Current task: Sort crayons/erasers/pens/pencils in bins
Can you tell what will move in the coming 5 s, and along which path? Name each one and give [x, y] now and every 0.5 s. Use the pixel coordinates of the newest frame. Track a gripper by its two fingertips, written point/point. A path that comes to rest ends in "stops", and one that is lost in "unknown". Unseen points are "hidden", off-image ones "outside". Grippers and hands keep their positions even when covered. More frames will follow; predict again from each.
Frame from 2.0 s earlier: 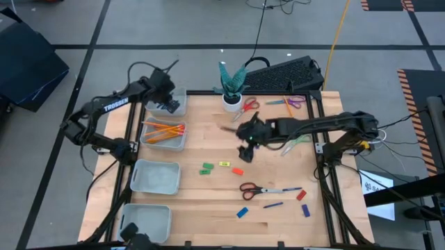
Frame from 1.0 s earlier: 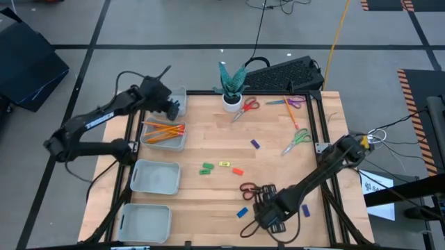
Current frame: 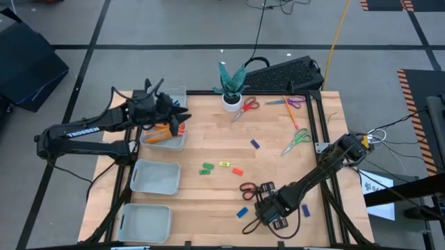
blue crayon: hidden hidden [227, 131] [227, 131] hidden hidden hidden hidden hidden hidden [162, 101]
robot's left gripper: [189, 110]/[192, 115] [194, 100]/[197, 108] [221, 127]/[220, 139] [233, 132]/[231, 139] [233, 133]/[233, 134] [196, 108]/[196, 109] [165, 95]/[165, 95] [164, 98]/[166, 100] [165, 102]/[171, 107] [168, 119]/[173, 124] [179, 130]/[183, 135]
robot's right gripper: [272, 207]/[271, 206] [243, 167]/[243, 166] [226, 126]/[226, 125] [226, 127]/[226, 126] [225, 127]/[226, 123] [230, 129]/[235, 114] [240, 158]/[241, 144] [251, 190]/[247, 177] [239, 187]/[238, 178] [242, 184]/[243, 180] [252, 180]/[253, 175]

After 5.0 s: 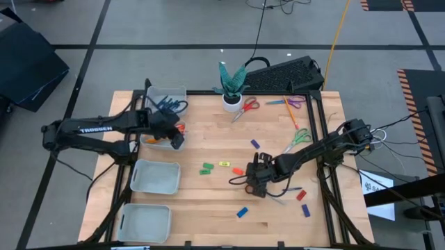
blue crayon: [292, 189] hidden hidden hidden hidden hidden [304, 145] hidden [304, 145] hidden [304, 145]
black and red scissors: [264, 192] [258, 186] [252, 180] [249, 141] [246, 113] [240, 113] [220, 114] hidden hidden hidden [163, 178]
robot's left gripper: [179, 130]/[183, 135] [188, 125]/[192, 131] [196, 122]/[199, 128] [213, 122]/[215, 133] [239, 118]/[245, 129] [245, 110]/[249, 115] [230, 114]/[231, 115] [162, 161]/[162, 163] [154, 176]/[154, 178] [151, 173]/[153, 180] [171, 163]/[174, 171]
robot's right gripper: [252, 180]/[253, 175] [257, 182]/[257, 180] [247, 176]/[247, 175] [249, 127]/[249, 126] [250, 102]/[250, 101] [250, 102]/[251, 101] [255, 108]/[261, 101] [265, 134]/[270, 122] [268, 142]/[272, 130] [280, 143]/[281, 134] [295, 135]/[295, 134]

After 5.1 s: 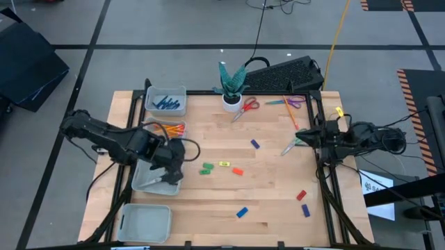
robot's left gripper: [176, 160]/[179, 167] [195, 151]/[197, 159] [171, 137]/[172, 138] [154, 130]/[155, 131] [164, 137]/[164, 139] stops
robot's right gripper: [297, 135]/[297, 134] [298, 140]/[298, 140] [283, 142]/[283, 142] [280, 144]/[280, 144] [280, 144]/[280, 144] [280, 144]/[280, 144] [280, 144]/[280, 144] [280, 144]/[280, 144] [279, 147]/[279, 147] [278, 145]/[278, 145] [283, 131]/[287, 130]

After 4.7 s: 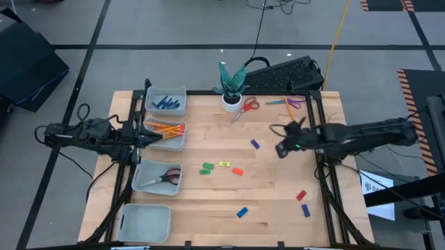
blue crayon: hidden [304, 145] [304, 145] [305, 149] [305, 152] stops
green scissors: hidden [298, 140] [298, 140] [297, 142] [296, 144] [277, 122] [236, 137] [227, 144] stops
robot's right gripper: [280, 142]/[280, 142] [290, 126]/[297, 125] [293, 131]/[299, 132] [296, 137]/[298, 138] [293, 136]/[294, 136] [272, 114]/[273, 114] [228, 133]/[229, 132] [220, 145]/[220, 145] [228, 132]/[229, 125] [256, 115]/[258, 109] [253, 108]/[254, 103]

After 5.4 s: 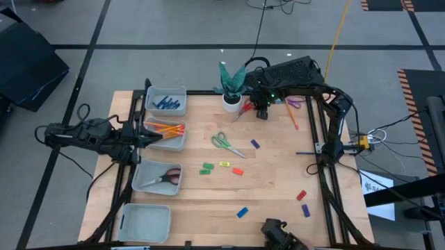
red scissors: [247, 108] [247, 113] [244, 122] [236, 131] [230, 135] [230, 131] stops
robot's right gripper: [257, 114]/[257, 111] [258, 112]/[258, 112] [254, 125]/[254, 124] [242, 140]/[242, 139] [234, 136]/[235, 135] [236, 133]/[238, 131] [268, 111]/[271, 104] [270, 107]/[270, 101] [271, 104]/[271, 99] [275, 103]/[275, 99] [274, 103]/[274, 102]

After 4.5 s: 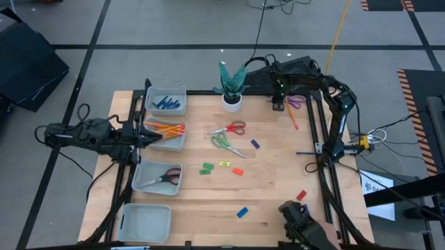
purple scissors: [288, 101] [285, 104] [282, 106] [264, 116] [251, 128] [245, 137] [246, 137] [246, 137] [246, 137] hidden [246, 137]
orange pencil: [291, 112] [289, 114] [287, 116] [286, 134] [286, 147] [286, 152] stops
robot's right gripper: [275, 103]/[275, 99] [274, 103]/[274, 102] [268, 105]/[268, 103] [248, 113]/[249, 110] [223, 135]/[223, 132] [226, 140]/[226, 136] [233, 146]/[234, 141] [219, 172]/[219, 167] [222, 170]/[223, 162] [223, 140]/[227, 132] [232, 134]/[234, 125]

